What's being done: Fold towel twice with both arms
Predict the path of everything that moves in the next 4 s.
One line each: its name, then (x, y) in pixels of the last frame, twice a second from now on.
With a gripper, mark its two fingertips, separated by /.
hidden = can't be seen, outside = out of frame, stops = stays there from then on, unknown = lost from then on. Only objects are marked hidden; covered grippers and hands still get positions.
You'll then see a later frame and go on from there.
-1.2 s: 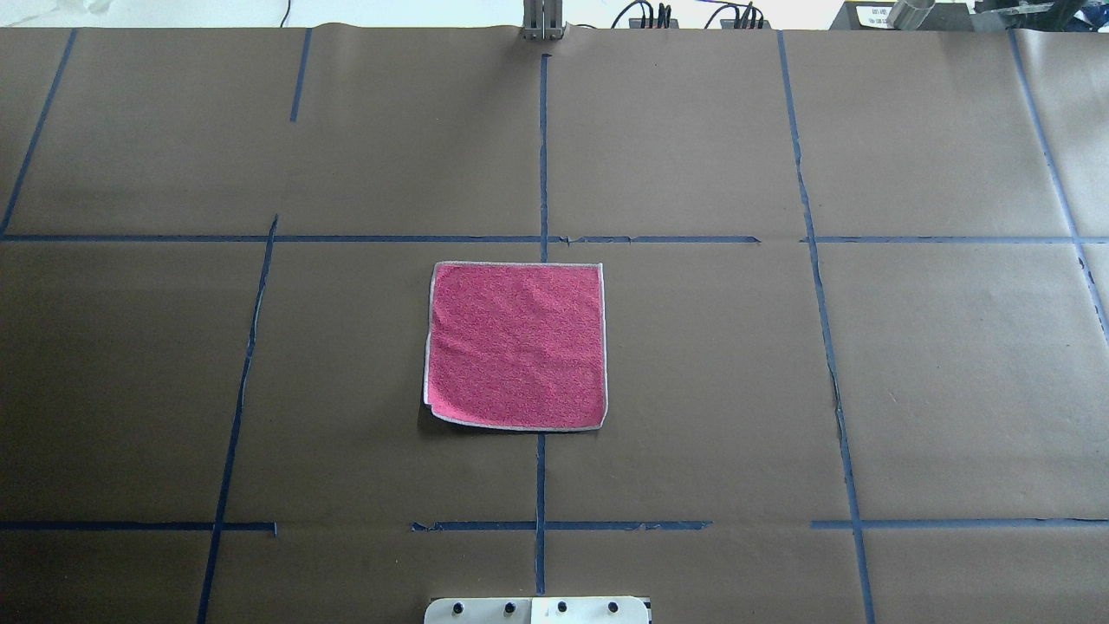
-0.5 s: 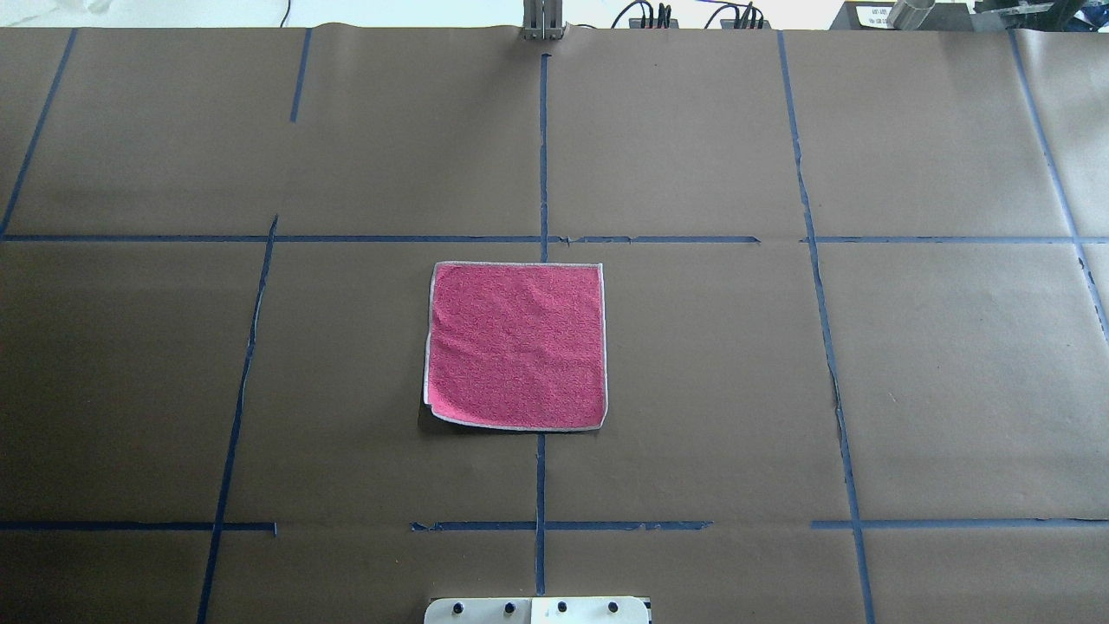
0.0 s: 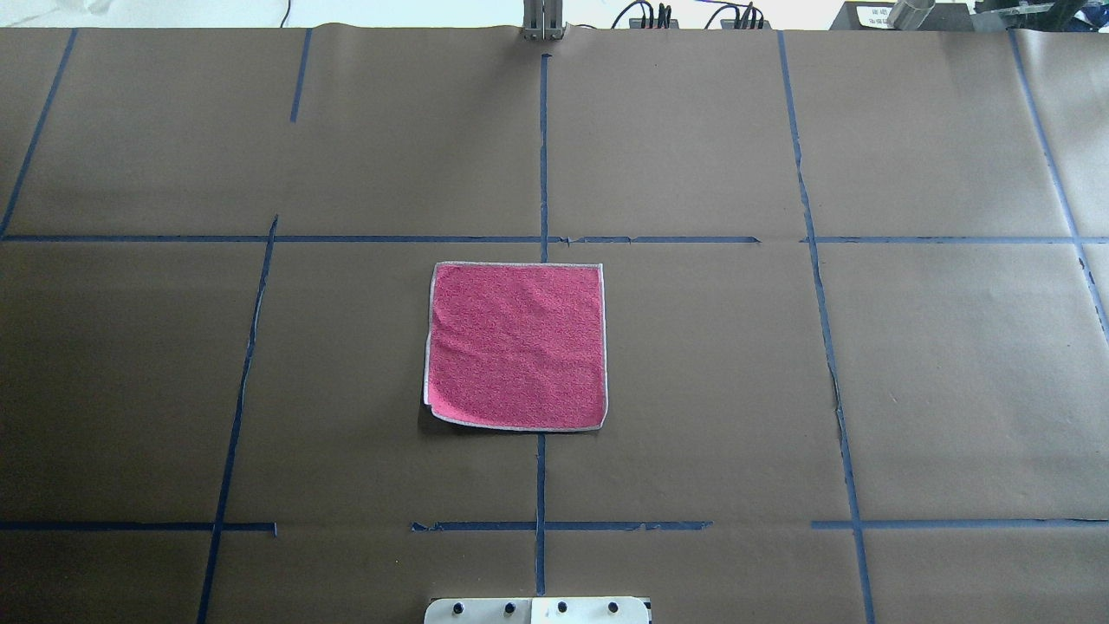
robot's left gripper: outside outside (94, 235)/(164, 236) (266, 302)/(338, 294) (339, 368)/(409, 355) (379, 386)/(441, 373) (400, 395)/(456, 384) (409, 397)/(453, 389) (416, 402)/(447, 396)
robot's right gripper: outside (1046, 216)/(1102, 206) (865, 210)/(931, 210) (708, 264)/(779, 272) (637, 334)/(707, 344) (612, 365)/(681, 375) stops

